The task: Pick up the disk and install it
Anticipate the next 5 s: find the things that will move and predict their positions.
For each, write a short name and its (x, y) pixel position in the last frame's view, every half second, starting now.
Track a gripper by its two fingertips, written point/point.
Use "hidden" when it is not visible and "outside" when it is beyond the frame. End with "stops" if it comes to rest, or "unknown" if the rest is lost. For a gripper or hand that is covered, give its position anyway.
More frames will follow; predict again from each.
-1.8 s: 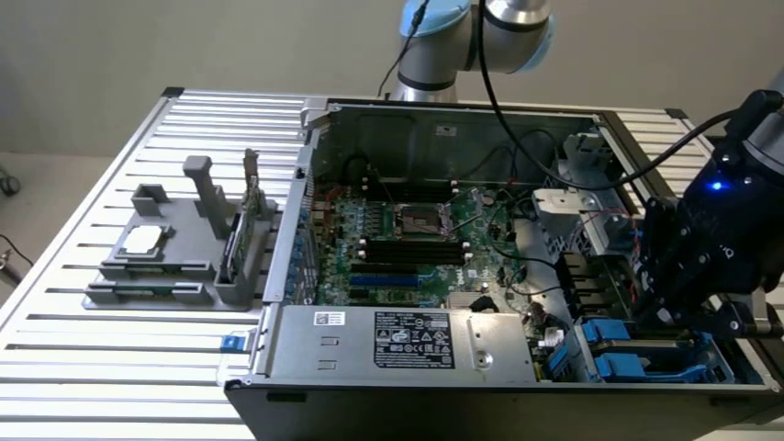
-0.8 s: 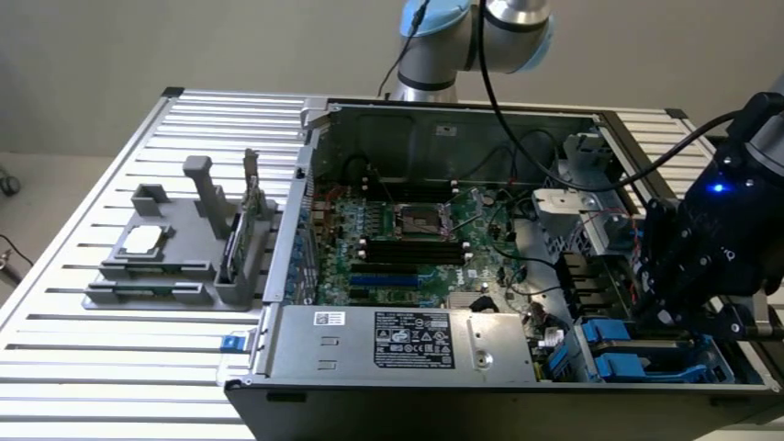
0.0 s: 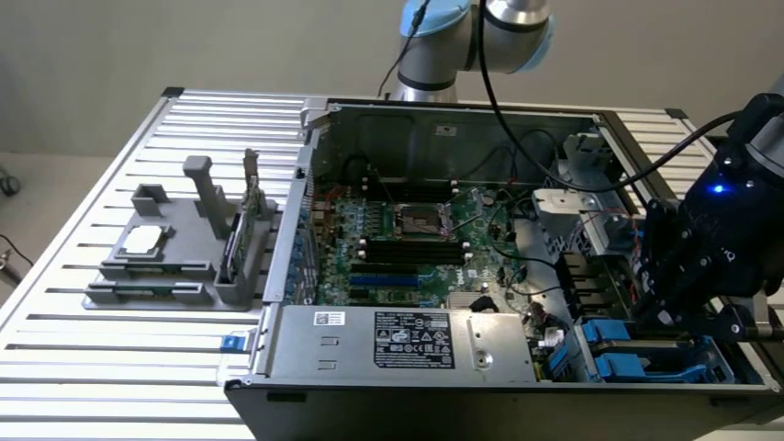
gripper: (647, 324)/(643, 317) (646, 325)/(643, 318) (647, 326)/(643, 319) (646, 327)/(643, 320) (645, 328)/(642, 322) (645, 329)/(642, 322) (647, 332)/(640, 318) (653, 326)/(646, 312) (649, 323)/(642, 308) (636, 319)/(629, 304) (628, 306)/(626, 302)

